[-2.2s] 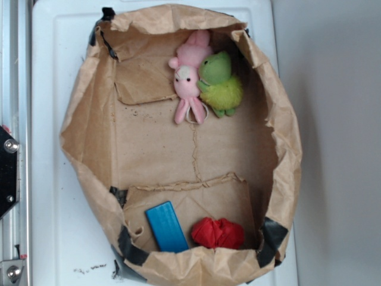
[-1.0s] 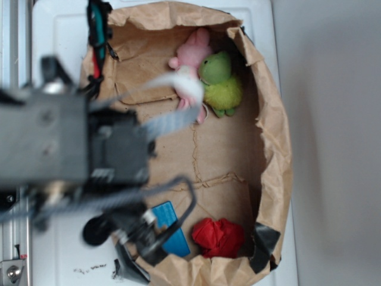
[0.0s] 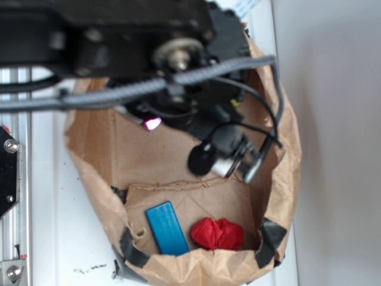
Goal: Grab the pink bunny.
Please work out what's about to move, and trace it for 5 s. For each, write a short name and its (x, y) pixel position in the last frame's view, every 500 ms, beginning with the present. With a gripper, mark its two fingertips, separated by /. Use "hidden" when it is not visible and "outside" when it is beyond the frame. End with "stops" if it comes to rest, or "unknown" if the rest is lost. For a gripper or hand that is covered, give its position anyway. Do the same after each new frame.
pink plush bunny: hidden (190, 74) (190, 74) (190, 74) (190, 74) (191, 74) (194, 74) (198, 74) stops
green plush toy: (220, 83) hidden hidden hidden hidden (223, 84) (229, 82) (234, 81) (236, 79) stops
black robot gripper: (154, 121)/(204, 143) (162, 113)/(208, 134) (173, 111)/(215, 129) (181, 109)/(220, 130) (190, 107)/(225, 131) (199, 107)/(230, 133) (209, 111)/(238, 137) (218, 114)/(247, 141) (226, 116)/(254, 141) (225, 111)/(255, 133) (210, 102)/(243, 122)

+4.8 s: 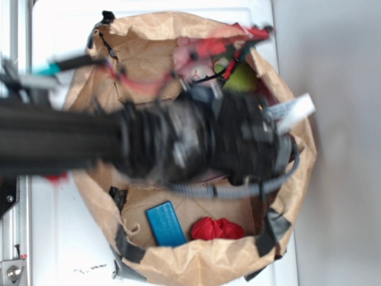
pink plush bunny: (198, 73) hidden (199, 69) (200, 66) (204, 64) (205, 64) (205, 64) (204, 66) stops
green plush toy: (236, 77) hidden (235, 75) (239, 75) (243, 74) stops
black robot gripper: (220, 105)/(253, 127) (196, 97)/(229, 115) (177, 85)/(210, 107) (186, 77)/(217, 100) (198, 74)/(229, 97) (194, 76)/(225, 100) (190, 77)/(220, 102) (160, 91)/(195, 111) (162, 74)/(202, 89) (172, 69)/(211, 81) (182, 67)/(223, 80)

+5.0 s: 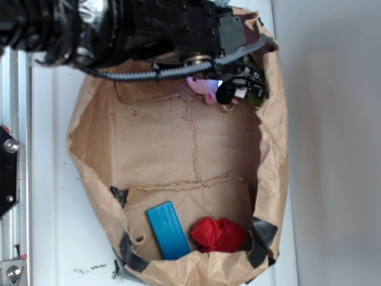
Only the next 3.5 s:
pink plush bunny: (203, 67) (205, 68) (207, 69) (207, 69) (188, 85) (174, 97) (173, 97) (179, 107)
black robot gripper: (182, 67)/(223, 80) (189, 71)/(224, 87) (196, 74)/(226, 94) (195, 77)/(220, 92) (179, 97)/(199, 107) (161, 109)/(182, 119) (159, 116)/(182, 122) (165, 130)/(189, 135)

